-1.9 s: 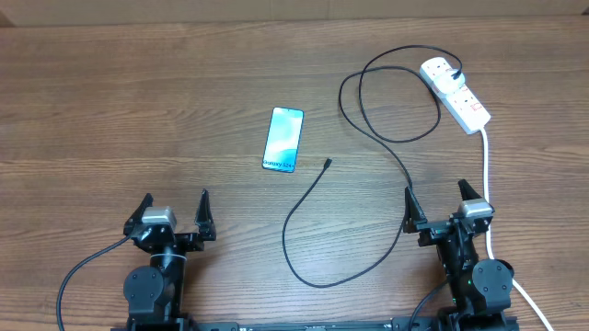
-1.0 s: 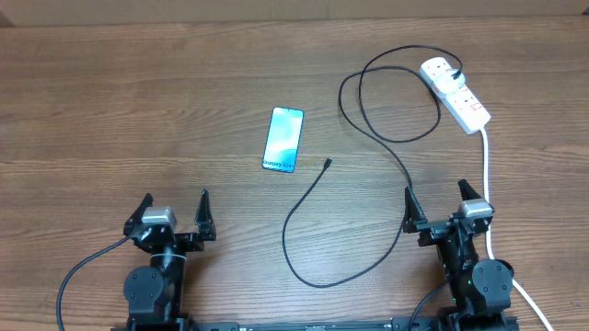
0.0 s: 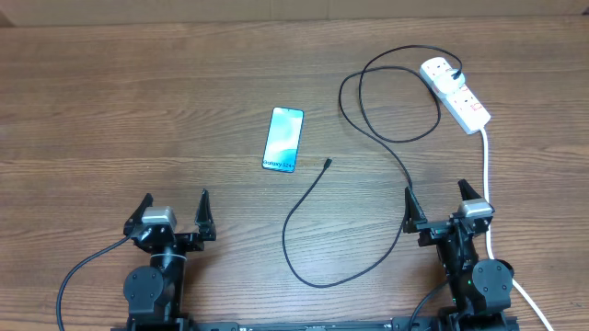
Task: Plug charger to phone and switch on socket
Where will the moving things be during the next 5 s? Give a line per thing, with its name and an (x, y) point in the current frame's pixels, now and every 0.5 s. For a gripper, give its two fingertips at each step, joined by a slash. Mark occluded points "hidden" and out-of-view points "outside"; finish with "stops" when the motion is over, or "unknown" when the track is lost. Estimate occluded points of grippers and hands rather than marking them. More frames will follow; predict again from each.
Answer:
robot's left gripper: (152, 196)/(201, 193) (152, 196)/(201, 193) (152, 196)/(201, 193) (152, 196)/(201, 193) (152, 196)/(201, 193) (152, 196)/(201, 193) (152, 196)/(201, 193) (149, 197)/(198, 193) (123, 183)/(183, 185) (60, 149)/(142, 147) (145, 22)/(206, 32)

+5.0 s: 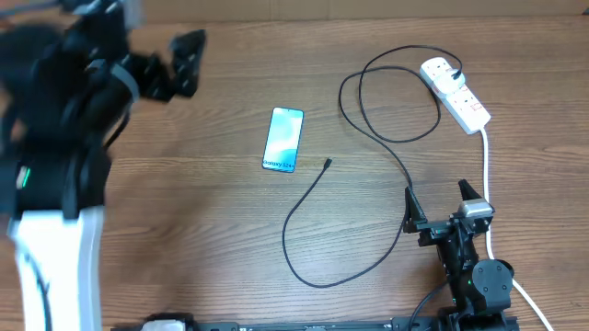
robot's left gripper: (145, 22)/(206, 32) (210, 59)/(262, 64) (236, 94)/(281, 96) (244, 118)/(287, 117) (265, 128)/(307, 129) (260, 132)/(301, 134) (260, 132)/(299, 135) (261, 136)/(301, 138) (263, 141)/(303, 143) (266, 140)/(303, 143) (271, 141)/(299, 143)

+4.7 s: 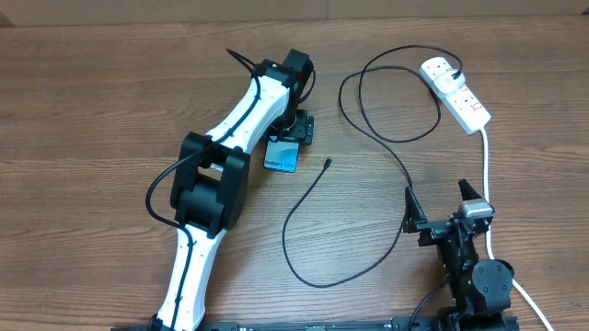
blue-screen smartphone: (284, 141) (283, 143) (282, 146) (284, 137) (294, 111) (295, 87) (295, 79) (297, 77) (304, 79) (310, 82) (312, 82)
robot's left gripper: (269, 141)/(302, 143) (271, 141)/(299, 143) (271, 143)/(298, 145) (275, 143)/(302, 143) (289, 126)/(307, 109) (293, 96)/(295, 68) (293, 94)/(295, 65) (294, 89)/(295, 60) (295, 92)/(298, 64) (305, 96)/(312, 69) (307, 96)/(313, 69)
robot's right gripper: (410, 189)/(459, 181) (410, 189)/(459, 181) (410, 189)/(459, 181) (410, 189)/(459, 181) (410, 189)/(459, 181) (411, 189)/(459, 181) (423, 198)/(485, 176) (421, 133)/(482, 110) (343, 106)/(380, 93) (289, 93)/(334, 81) (306, 87)/(351, 92)

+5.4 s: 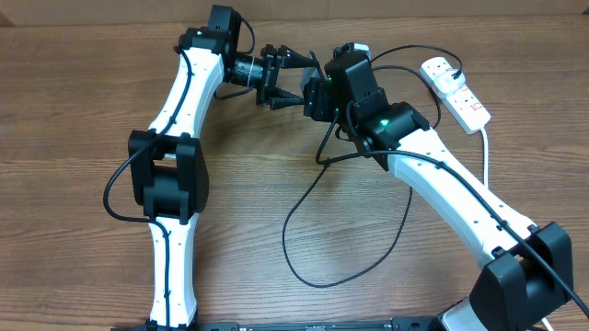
blue-screen smartphone: (314, 82) (314, 81) (313, 80) (313, 79) (313, 78) (313, 78) (313, 78) (313, 78) (313, 78) (325, 74) (332, 65)
robot's left gripper: (309, 97)/(316, 69) (309, 94)/(317, 68) (309, 92)/(317, 66) (309, 92)/(317, 65) (310, 91)/(317, 65) (310, 91)/(317, 65) (310, 91)/(317, 65) (310, 91)/(317, 65) (309, 91)/(317, 65) (311, 81)/(321, 48) (293, 72)/(300, 39)
robot's right gripper: (310, 90)/(341, 94) (313, 89)/(336, 93) (314, 90)/(333, 94) (314, 85)/(332, 88) (315, 87)/(330, 90) (315, 85)/(328, 87) (316, 85)/(326, 87) (317, 85)/(323, 87) (320, 86)/(321, 87) (329, 83)/(329, 83) (339, 80)/(339, 80)

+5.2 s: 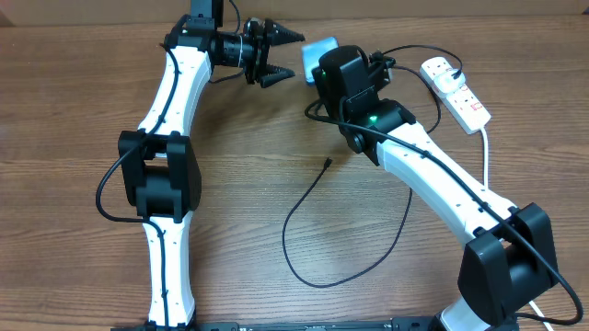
blue-screen smartphone: (331, 61) (324, 65) (318, 69) (316, 68) (314, 67) (315, 63) (294, 58) (274, 60) (282, 78) (265, 67) (265, 68)
robot's left gripper: (295, 70)/(301, 42) (298, 68)/(302, 43) (299, 65)/(301, 47) (299, 64)/(302, 48) (300, 62)/(302, 50) (301, 57)/(301, 56) (297, 55)/(297, 55) (271, 52)/(271, 52) (275, 64)/(275, 64) (262, 61)/(263, 61) (262, 61)/(262, 61)
robot's right gripper: (324, 70)/(324, 70) (314, 78)/(314, 78) (313, 78)/(313, 78) (311, 72)/(311, 72) (308, 73)/(308, 73) (308, 69)/(307, 73) (306, 55)/(309, 84) (330, 80)/(370, 96) (316, 146)/(356, 153) (322, 159)/(336, 163) (323, 159)/(334, 164)

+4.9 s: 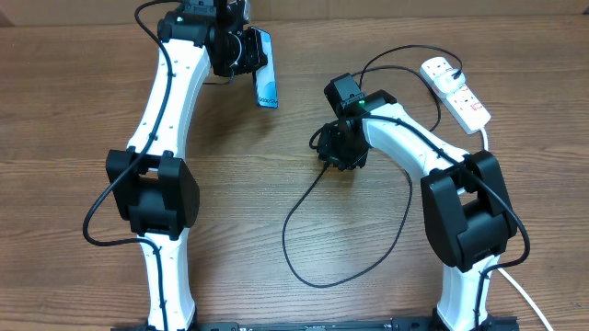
blue-screen smartphone: (265, 68) (265, 68) (265, 66) (265, 65) (265, 65) (265, 65) (272, 55) (291, 29) (303, 23) (306, 21) (306, 16)
black charger cable plug: (328, 164) hidden hidden hidden hidden hidden hidden (306, 109) (305, 101) (308, 79) (305, 72)
robot's left gripper: (262, 61)/(262, 61) (262, 62)/(262, 62) (262, 59)/(263, 59) (263, 59)/(263, 59) (263, 59)/(263, 59) (263, 59)/(263, 59) (272, 52)/(272, 52) (298, 2)/(298, 2) (304, 8)/(304, 8) (306, 3)/(306, 3) outside
robot's right gripper: (323, 159)/(335, 163) (315, 164)/(328, 170) (318, 159)/(331, 166) (321, 160)/(334, 166) (321, 168)/(329, 172) (323, 169)/(326, 170) (326, 161)/(326, 161) (318, 115)/(318, 115) (305, 116)/(305, 116) (312, 90)/(312, 90) (304, 89)/(304, 89)

